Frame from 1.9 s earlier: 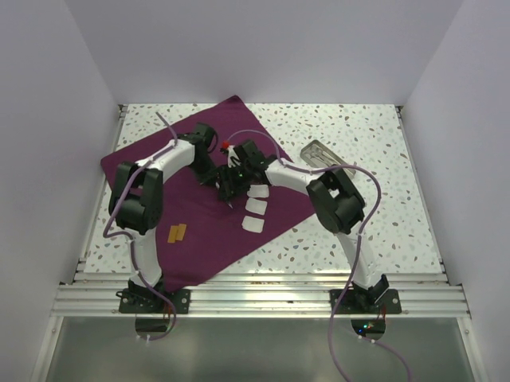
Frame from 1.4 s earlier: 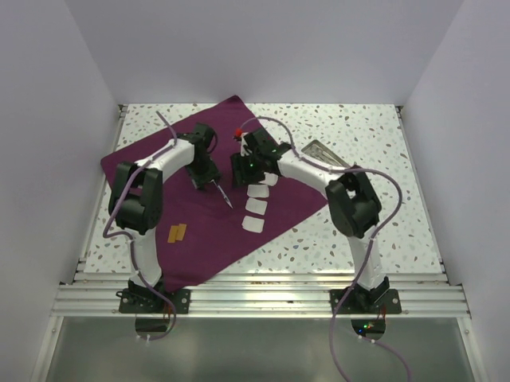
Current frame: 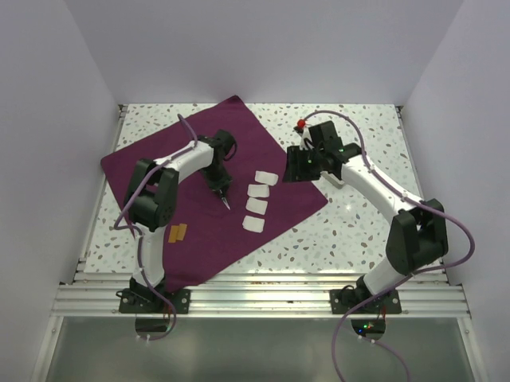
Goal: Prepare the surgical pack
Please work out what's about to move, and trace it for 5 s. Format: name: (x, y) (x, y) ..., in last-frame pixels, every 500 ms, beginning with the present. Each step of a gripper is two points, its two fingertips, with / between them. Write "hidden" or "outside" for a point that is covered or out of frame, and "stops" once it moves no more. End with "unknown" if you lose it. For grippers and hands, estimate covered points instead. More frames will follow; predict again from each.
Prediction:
metal surgical scissors: (222, 197) (222, 199) (223, 202) (224, 204) (225, 205) (229, 202) (288, 165) (328, 147) (327, 162) stops
robot's left gripper: (222, 196)/(223, 195) (222, 198)/(223, 198) (224, 204)/(225, 204) (225, 203)/(226, 202) (224, 204)/(225, 203) (222, 205)/(230, 202) (219, 198)/(236, 193) (224, 205)/(238, 201) (226, 211)/(240, 208) (224, 212)/(239, 208) (233, 224)/(244, 221)
robot's right gripper: (283, 181)/(294, 179) (259, 180)/(267, 182) (230, 180)/(237, 182) (223, 190)/(231, 194) (219, 196)/(226, 198) (222, 196)/(222, 196) (296, 139)/(296, 139) (326, 146)/(326, 146) (325, 157)/(326, 156) (320, 154)/(330, 149) (292, 162)/(303, 162)

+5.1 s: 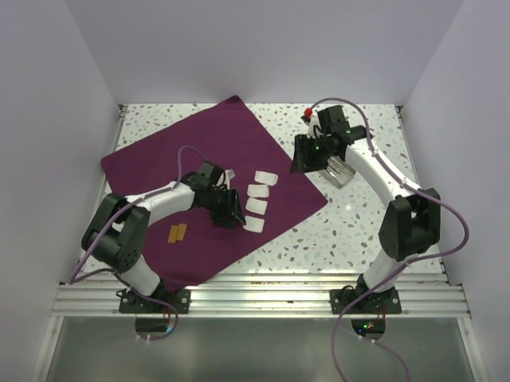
white gauze pad: (253, 224) (254, 224) (255, 224) (255, 224) (255, 222) (263, 205) (261, 198) (260, 203) stops
robot's left gripper: (234, 225)/(245, 223) (242, 228)/(250, 225) (245, 228)/(249, 226) (246, 226)/(248, 225) (249, 221)/(249, 221) (261, 202)/(261, 202) (257, 195)/(257, 195) (257, 197)/(257, 197) (255, 204)/(255, 204) stops
robot's right gripper: (292, 171)/(303, 170) (291, 186)/(301, 186) (290, 187)/(300, 188) (290, 191)/(299, 192) (289, 192)/(299, 192) (290, 194)/(299, 194) (290, 194)/(299, 194) (290, 195)/(299, 195) stops

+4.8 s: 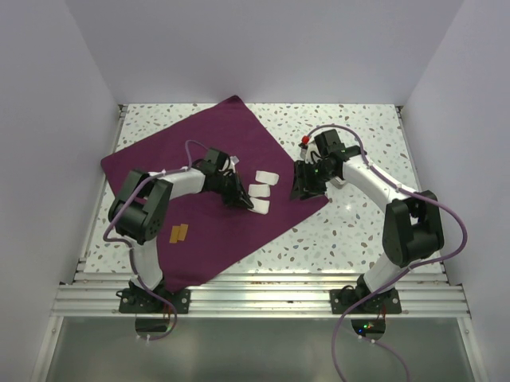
white gauze pad: (259, 206) (258, 206) (258, 206) (258, 206) (258, 206) (255, 208) (253, 213) (257, 232) (257, 234) (256, 235) (256, 212)
white gauze pad: (257, 206) (257, 206) (257, 206) (257, 206) (258, 206) (255, 209) (253, 214) (257, 233) (257, 235) (256, 235) (256, 213)
robot's left gripper: (252, 206)/(252, 206) (249, 205)/(254, 202) (241, 209)/(252, 204) (244, 209)/(253, 205) (249, 208)/(255, 205) (253, 203)/(253, 203) (250, 214)/(250, 214) (250, 229)/(250, 229) (251, 231)/(251, 231) (251, 232)/(251, 232) (228, 191)/(238, 187)
robot's right gripper: (291, 198)/(300, 198) (291, 198)/(300, 198) (291, 199)/(300, 199) (291, 199)/(300, 199) (291, 199)/(300, 199) (289, 199)/(299, 199) (264, 210)/(273, 209) (255, 226)/(257, 222) (254, 235)/(256, 230) (254, 236)/(254, 234) (257, 209)/(257, 209)

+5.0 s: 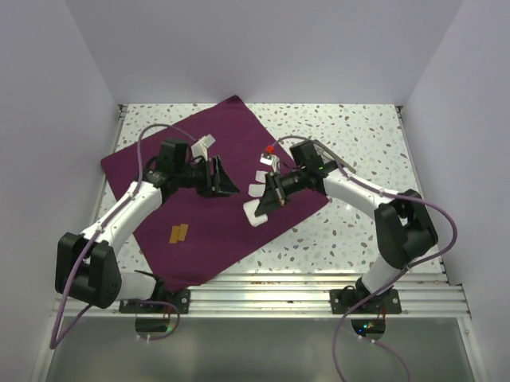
white gauze pad: (255, 213) (277, 190) (298, 167) (316, 149) (316, 152) stops
white gauze pad: (255, 213) (277, 191) (298, 168) (316, 150) stops
white gauze pad: (259, 191) (259, 191) (259, 191) (259, 191) (259, 191) (259, 191) (259, 191) (259, 191) (260, 190) (266, 184) (273, 178)
robot's left gripper: (231, 194)/(240, 191) (219, 192)/(231, 187) (223, 195)/(235, 190) (225, 190)/(239, 184) (229, 188)/(242, 182) (233, 188)/(247, 183) (240, 191)/(252, 186) (248, 193)/(254, 190) (254, 188)/(255, 187) (261, 182)/(261, 182) (272, 170)/(272, 170)
robot's right gripper: (256, 214)/(256, 214) (301, 147)/(301, 147) (313, 149)/(313, 149) (317, 150)/(317, 150) (315, 154)/(315, 154) (316, 152)/(322, 159) (322, 151)/(331, 157) (317, 169)/(325, 174) stops

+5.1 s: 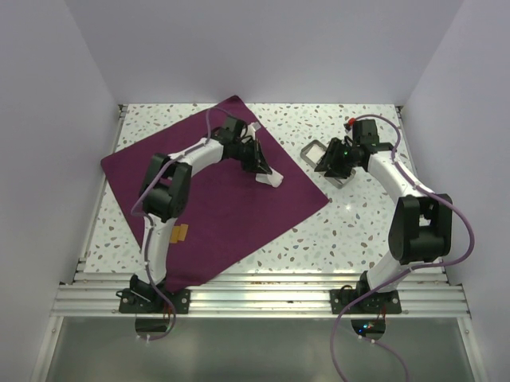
white gauze pad: (273, 177) (271, 178) (269, 179) (268, 179) (267, 179) (267, 179) (267, 179) (268, 178) (263, 181) (254, 207) (251, 224)
white gauze pad: (267, 177) (267, 177) (267, 177) (267, 177) (267, 177) (267, 177) (267, 178) (268, 178) (263, 182) (254, 207) (251, 225)
robot's left gripper: (271, 172)/(271, 172) (267, 171)/(267, 171) (265, 175)/(265, 175) (260, 175)/(267, 171) (254, 170)/(263, 166) (254, 178)/(262, 174) (256, 180)/(264, 175) (259, 178)/(264, 175) (259, 179)/(259, 179) (251, 207)/(251, 207) (245, 221)/(245, 221)
robot's right gripper: (316, 170)/(325, 174) (316, 170)/(325, 174) (316, 170)/(325, 174) (316, 170)/(325, 174) (315, 173)/(323, 177) (315, 174)/(323, 178) (315, 174)/(323, 178) (316, 174)/(323, 178) (299, 173)/(311, 178) (263, 193)/(272, 192) (254, 224)/(255, 216)

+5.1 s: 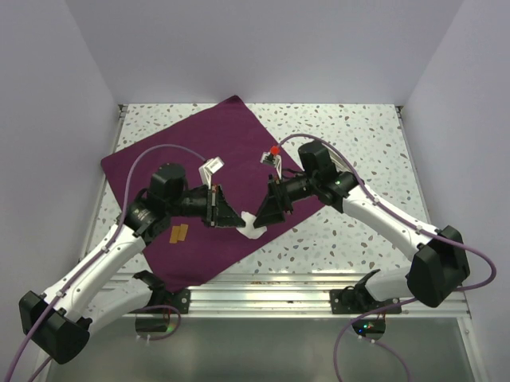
white gauze pad: (251, 225) (250, 226) (260, 212) (297, 160) (319, 151) (321, 156) (322, 158) hidden hidden hidden hidden
white gauze pad: (251, 226) (250, 227) (260, 213) (297, 161) (319, 152) (321, 156) (322, 158) hidden hidden hidden hidden
robot's left gripper: (245, 223)/(245, 223) (247, 225)/(247, 225) (232, 206)/(244, 206) (207, 202)/(224, 198) (205, 205)/(222, 202) (200, 203)/(218, 200) (180, 206)/(200, 202) (174, 220)/(189, 217) (171, 232)/(181, 231) (174, 235)/(180, 234) (173, 234)/(176, 234)
robot's right gripper: (254, 225)/(255, 217) (253, 230)/(253, 226) (251, 224)/(251, 224) (307, 158)/(307, 158) (319, 153)/(319, 153) (324, 161)/(326, 164) (331, 155)/(341, 164) (273, 178)/(285, 178) (282, 204)/(293, 203) stops

